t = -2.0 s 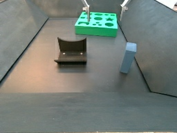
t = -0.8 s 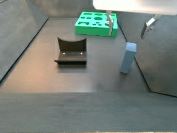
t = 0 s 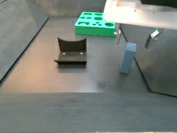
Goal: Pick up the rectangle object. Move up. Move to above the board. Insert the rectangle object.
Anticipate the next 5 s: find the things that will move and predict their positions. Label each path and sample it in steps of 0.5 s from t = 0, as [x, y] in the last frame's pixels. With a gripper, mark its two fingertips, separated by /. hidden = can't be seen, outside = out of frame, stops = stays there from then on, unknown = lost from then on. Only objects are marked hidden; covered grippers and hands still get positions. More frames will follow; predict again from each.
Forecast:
blue rectangular block: [128, 58] [128, 58] [128, 58] [134, 58] [136, 56] [139, 55] [142, 47] [139, 36] [141, 21] [144, 3] [144, 1]
gripper: [119, 43]/[144, 47] [120, 50]/[144, 54] [119, 58]/[142, 62] [127, 60]/[137, 61] [129, 60]/[140, 61] [131, 57]/[142, 58] [134, 49]/[145, 50] [130, 40]/[143, 42] [130, 25]/[145, 27] [134, 3]/[151, 5] outside

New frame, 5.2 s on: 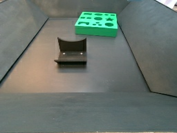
blue rectangular block: [144, 0] hidden hidden hidden hidden hidden hidden hidden hidden [100, 0] [98, 0]

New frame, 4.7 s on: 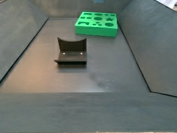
blue rectangular block: [100, 0] [98, 0] [93, 0] [89, 0] [89, 0] [89, 1] [89, 2] [89, 3] stops
gripper: outside outside outside outside outside/[88, 1] [88, 2]/[88, 5] [89, 4]/[89, 7] stops

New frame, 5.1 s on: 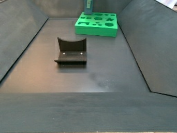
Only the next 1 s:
blue rectangular block: [89, 3] [87, 4] [88, 8]
gripper: [88, 5]/[88, 7] [87, 6]/[87, 8] [88, 10]/[87, 13]

